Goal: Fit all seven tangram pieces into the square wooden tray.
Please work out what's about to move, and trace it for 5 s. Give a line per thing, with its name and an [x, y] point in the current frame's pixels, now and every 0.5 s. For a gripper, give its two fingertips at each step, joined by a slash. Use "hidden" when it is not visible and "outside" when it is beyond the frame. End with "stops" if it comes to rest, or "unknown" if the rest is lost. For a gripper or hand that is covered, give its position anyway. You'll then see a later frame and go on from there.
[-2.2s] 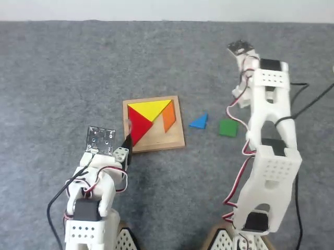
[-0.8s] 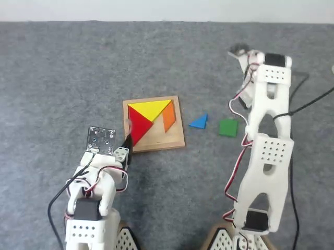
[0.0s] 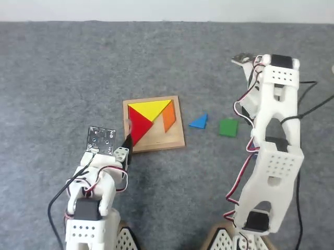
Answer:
small tan triangle: hidden hidden hidden hidden [236, 117] hidden hidden [224, 114] [219, 115] stops
right gripper: [253, 125]/[262, 117] [252, 130]/[260, 121] [246, 126]/[254, 118] [238, 119]/[248, 111] [233, 118]/[243, 110] [229, 123]/[239, 114] [231, 117]/[241, 110] [230, 112]/[240, 107] [218, 116]/[231, 114] [219, 115]/[231, 113] [222, 111]/[228, 110]

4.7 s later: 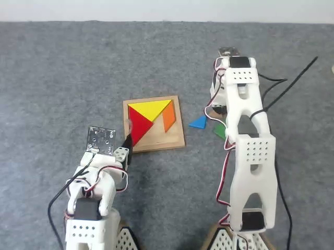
right gripper: [220, 114]/[228, 114] [223, 109]/[228, 108] [226, 107]/[233, 106] [221, 111]/[230, 111] [215, 116]/[227, 116] [214, 116]/[225, 116] [216, 114]/[227, 115] [217, 112]/[228, 112] [218, 109]/[228, 110] [216, 109]/[225, 109] [196, 116]/[202, 114]

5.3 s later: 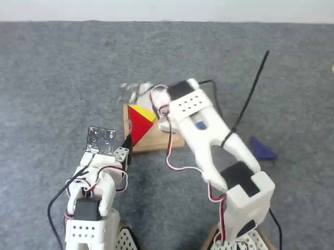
small tan triangle: hidden hidden [228, 146] [228, 146] hidden hidden hidden [215, 149] hidden hidden hidden
left gripper: [129, 134]/[130, 134] [90, 123]/[92, 123] [51, 124]/[52, 124] [65, 122]/[67, 121] [72, 122]/[74, 122] [73, 122]/[74, 122] [73, 122]/[74, 122] [74, 122]/[76, 122] stops
right gripper: [176, 127]/[180, 122] [173, 132]/[172, 127] [165, 124]/[164, 120] [201, 107]/[204, 102] [230, 149]/[232, 140] [230, 157]/[233, 144] [227, 155]/[229, 144] [220, 153]/[225, 145] [213, 154]/[220, 146] [212, 153]/[219, 145] [204, 143]/[211, 137]

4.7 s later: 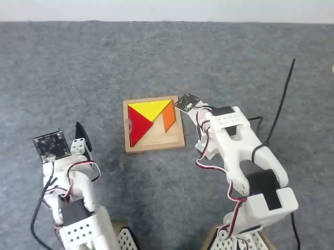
right gripper: [211, 151]/[219, 144] [197, 136]/[205, 130] [164, 118]/[173, 113] [158, 121]/[167, 116] [155, 121]/[165, 117] [155, 121]/[165, 117] [155, 122]/[166, 119] [154, 133]/[165, 129] [158, 121]/[169, 117] [176, 103]/[187, 99] [203, 111]/[215, 105]

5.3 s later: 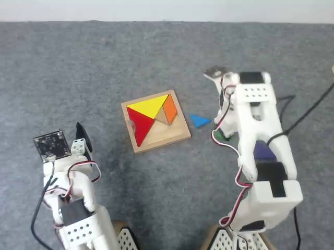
green square: [224, 131] [224, 131] [223, 133] [223, 139] [225, 144] [224, 149] [223, 154] [221, 153] [207, 141] [174, 130] [165, 126]
right gripper: [225, 139]/[237, 131] [216, 130]/[232, 129] [215, 129]/[231, 129] [215, 134]/[231, 132] [216, 141]/[231, 135] [218, 146]/[231, 137] [219, 157]/[229, 146] [218, 157]/[227, 145] [203, 144]/[212, 133] [169, 134]/[178, 122] [159, 131]/[168, 120]

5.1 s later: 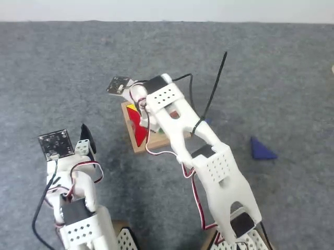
green square: [163, 126] hidden [161, 130] [159, 130] stops
right gripper: [158, 131]/[166, 119] [155, 135]/[164, 124] [160, 130]/[169, 119] [155, 138]/[164, 126] [153, 136]/[161, 125] [150, 135]/[159, 124] [153, 130]/[162, 119] [182, 122]/[191, 111] [197, 134]/[206, 122] [198, 130]/[206, 119] [201, 127]/[208, 118]

